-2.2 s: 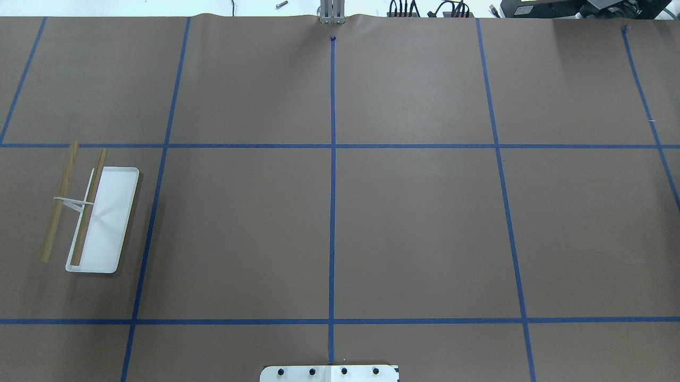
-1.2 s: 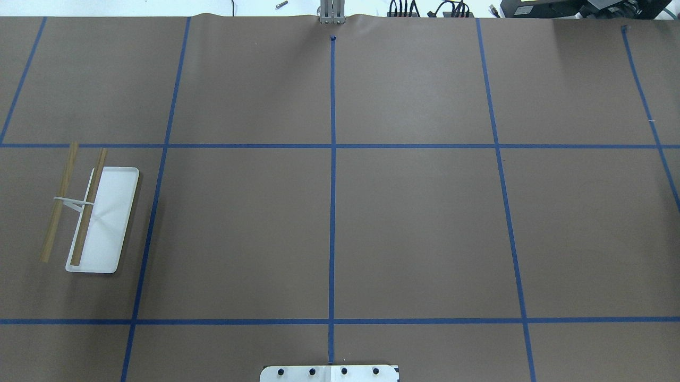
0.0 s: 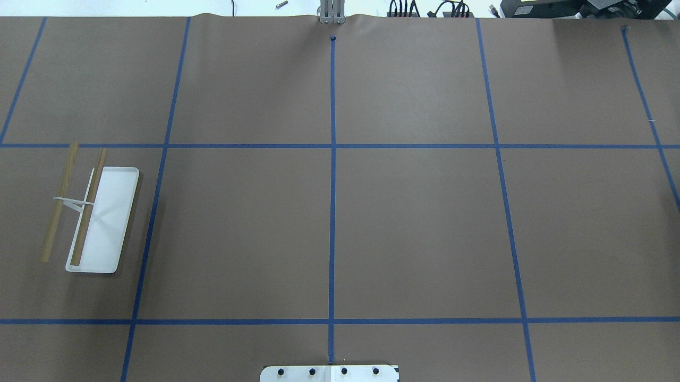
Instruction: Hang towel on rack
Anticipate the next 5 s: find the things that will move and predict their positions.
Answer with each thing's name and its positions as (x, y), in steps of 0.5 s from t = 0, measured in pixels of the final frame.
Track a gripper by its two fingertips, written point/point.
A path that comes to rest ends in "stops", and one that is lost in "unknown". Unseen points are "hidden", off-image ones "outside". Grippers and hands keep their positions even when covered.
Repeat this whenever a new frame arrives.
grey and blue towel: hidden hidden hidden (662, 117) (589, 97) (515, 76) (473, 77) (419, 77) (383, 78) (373, 78) (374, 76)
robot's left gripper: outside outside outside outside (23, 90)/(62, 74) (145, 97)/(180, 66) (229, 120)/(256, 80) (286, 138)/(307, 97) (310, 132)/(326, 87) (324, 126)/(338, 78) (333, 125)/(346, 75)
robot's right gripper: outside outside outside outside (679, 51)/outside (559, 38)/(561, 39) (492, 28)/(493, 29) (414, 41)/(415, 43) (386, 41)/(387, 43) (379, 44)/(379, 45) (380, 40)/(381, 41)

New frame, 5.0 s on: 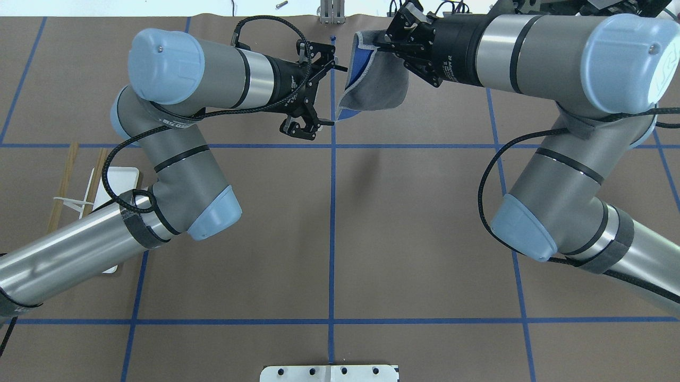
grey and blue towel: (374, 76) (376, 74) (378, 77) (381, 78) (370, 99) (321, 90) (256, 67) (208, 67) (171, 80) (129, 118) (96, 153)
robot's left gripper: (332, 124)/(345, 74) (342, 132)/(354, 82) (350, 122)/(357, 96) (352, 109)/(352, 107) (349, 105)/(349, 104) (301, 72)/(301, 71) (231, 38)/(232, 37) (182, 40)/(183, 39) (141, 64)/(141, 63) (98, 104)/(98, 104) (61, 139)/(62, 138)
robot's right gripper: (380, 40)/(381, 41) (379, 38)/(380, 39) (382, 39)/(382, 41) (387, 43)/(388, 44) (383, 39)/(395, 56) (406, 38)/(435, 73) (441, 39)/(472, 70) (461, 44)/(494, 70) (530, 42)/(571, 55) (590, 49)/(640, 45) (619, 52)/(671, 42)

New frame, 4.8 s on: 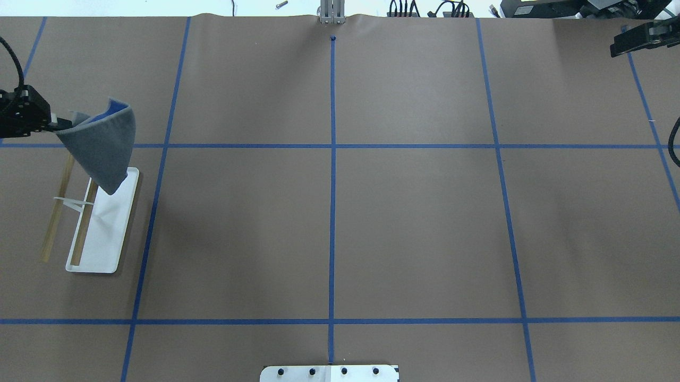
grey and blue towel: (103, 143) (82, 171) (78, 181) (74, 186) stops
robot's left gripper: (72, 129)/(72, 128) (45, 156)/(46, 156) (35, 171)/(36, 171) (27, 181)/(28, 180) (23, 187)/(23, 186) (22, 189)/(23, 189) (17, 182)/(27, 180) outside/(22, 177) outside outside outside
robot's right gripper: (615, 51)/(667, 42) (620, 53)/(673, 43) (621, 52)/(673, 43) (620, 51)/(672, 42) (620, 49)/(672, 41) (620, 49)/(672, 40) (620, 48)/(672, 40) (623, 47)/(675, 40) (628, 45)/outside (671, 49)/outside outside

